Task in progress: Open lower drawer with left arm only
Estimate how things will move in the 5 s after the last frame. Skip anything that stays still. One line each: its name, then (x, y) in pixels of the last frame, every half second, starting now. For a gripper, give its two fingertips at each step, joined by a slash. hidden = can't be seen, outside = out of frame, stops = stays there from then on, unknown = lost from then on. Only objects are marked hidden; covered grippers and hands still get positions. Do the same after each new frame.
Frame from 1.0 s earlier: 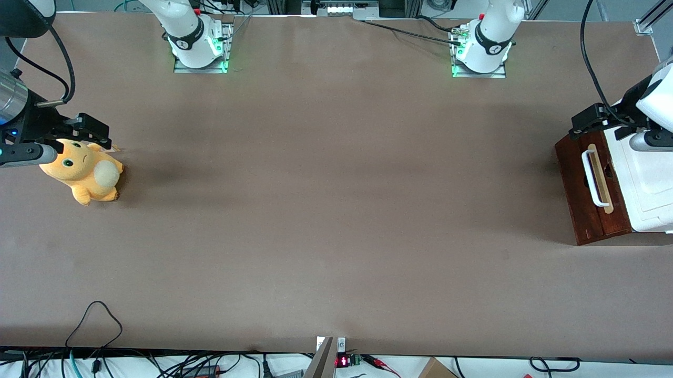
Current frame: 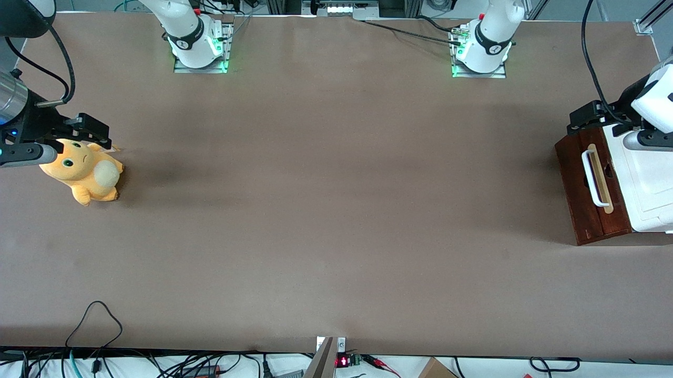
gripper: (570, 132)/(612, 133) (569, 131)/(611, 134) (571, 144)/(618, 138) (565, 158)/(603, 145) (569, 167)/(595, 156) (570, 175)/(592, 166) (573, 176)/(592, 167) (583, 176)/(600, 168) (589, 177)/(602, 172) (592, 177)/(603, 173) (596, 176)/(603, 173)

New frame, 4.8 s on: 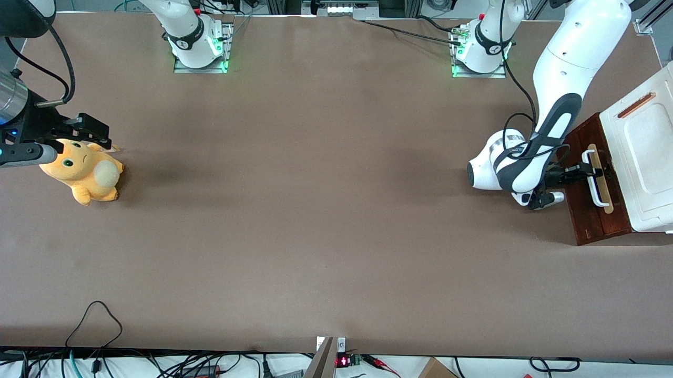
wooden drawer with white handle: (623, 178) (623, 178) (623, 178) (621, 178) (615, 178) (594, 179) (585, 180) stops
gripper: (595, 176)/(603, 173) (596, 176)/(603, 173) (597, 177)/(604, 174) (598, 177)/(603, 175) (594, 178)/(598, 176) (565, 180)/(568, 179) (557, 184)/(564, 180) (535, 192)/(556, 182) (523, 186)/(558, 178) (529, 161)/(572, 153) (562, 139)/(606, 138)

